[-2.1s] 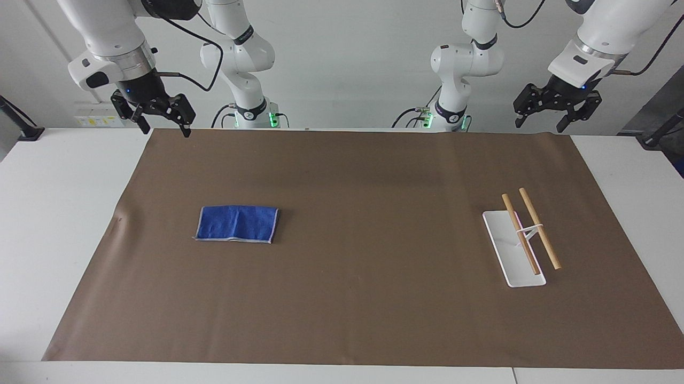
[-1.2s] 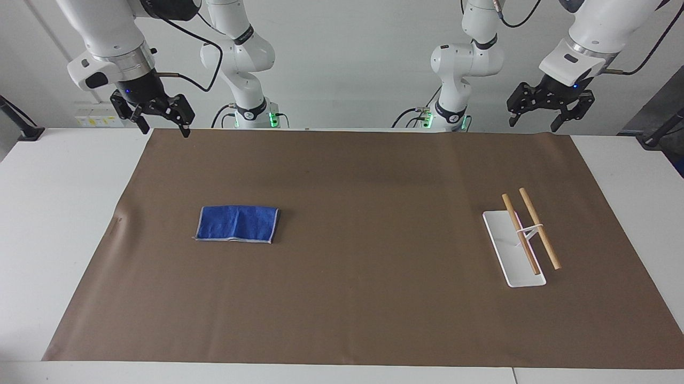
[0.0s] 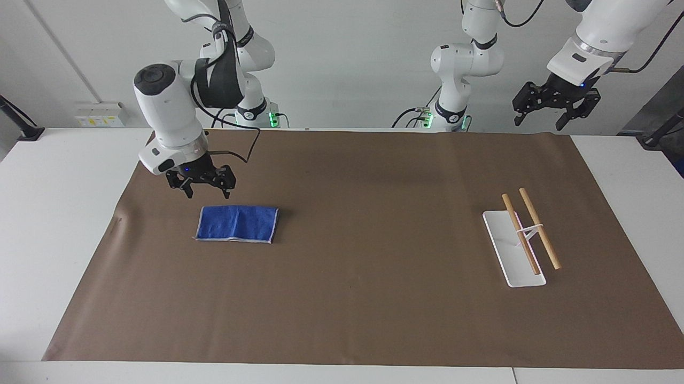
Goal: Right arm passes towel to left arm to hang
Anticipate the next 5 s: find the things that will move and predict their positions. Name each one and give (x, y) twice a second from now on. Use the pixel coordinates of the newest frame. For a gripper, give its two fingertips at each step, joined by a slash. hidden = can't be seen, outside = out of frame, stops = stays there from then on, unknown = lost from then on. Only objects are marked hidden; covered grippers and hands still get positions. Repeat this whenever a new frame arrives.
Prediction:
blue towel: (237, 224) (237, 224) (237, 224) (237, 225) (242, 226) (251, 227) (264, 225) (298, 216) (352, 192) (383, 168) (392, 159)
robot's left gripper: (519, 123)/(557, 127) (519, 122)/(557, 126) (519, 122)/(557, 126) (519, 122)/(557, 126) (519, 122)/(557, 126) (519, 122)/(557, 126) (519, 122)/(557, 126) (516, 123)/(555, 127) (483, 146)/(516, 147) (443, 156)/(458, 152) (416, 158)/(415, 151)
robot's right gripper: (190, 192)/(224, 193) (210, 223)/(240, 223) (221, 232)/(250, 231) (224, 233)/(252, 232) (234, 236)/(242, 235) (245, 234)/(249, 234) (263, 228)/(267, 228) (315, 214)/(318, 213) (360, 187)/(362, 186) (380, 168)/(381, 166) (384, 165)/(385, 163)

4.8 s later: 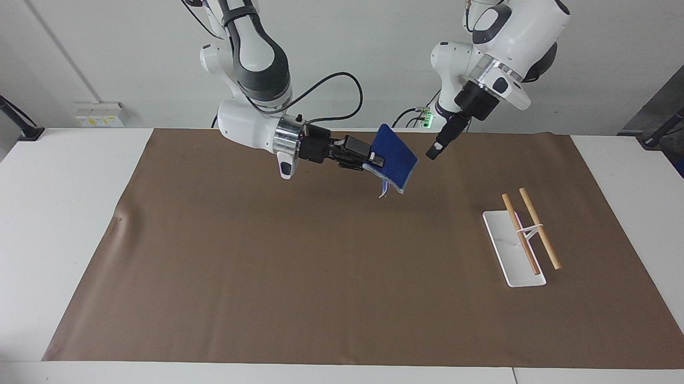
blue towel: (392, 159) (392, 159) (392, 159) (392, 160) (396, 163) (422, 179) (474, 210) (520, 230) (535, 234) (542, 234) (544, 234)
robot's left gripper: (431, 156)/(437, 151) (410, 161)/(403, 153) (412, 163)/(399, 157) (407, 167)/(406, 167) (412, 169)/(411, 169) (447, 182)/(446, 181) (500, 209)/(499, 209) (542, 229)/(542, 229) (570, 231)/(569, 231) (588, 231)/(587, 231) (594, 230)/(585, 229)
robot's right gripper: (384, 165)/(385, 163) (384, 165)/(385, 163) (383, 166)/(384, 164) (383, 167)/(384, 165) (372, 179)/(377, 173) (320, 206)/(346, 192) (256, 212)/(291, 204) (216, 182)/(253, 178) (173, 151)/(210, 152) (148, 129)/(185, 133) (150, 128)/(187, 132)

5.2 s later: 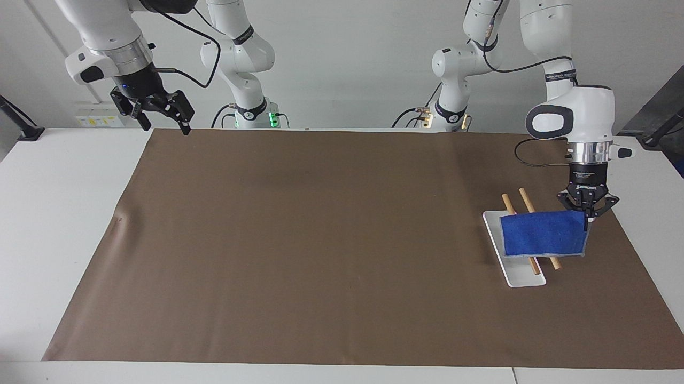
blue towel: (544, 234) (533, 237) (534, 237) (527, 240) stops
robot's left gripper: (600, 230)/(579, 227) (612, 227)/(572, 222) (619, 222)/(578, 215) (621, 210)/(581, 199) (563, 215)/(545, 200) (500, 208)/(517, 201) (495, 191)/(528, 193) (526, 158)/(568, 160) (521, 133)/(562, 137) stops

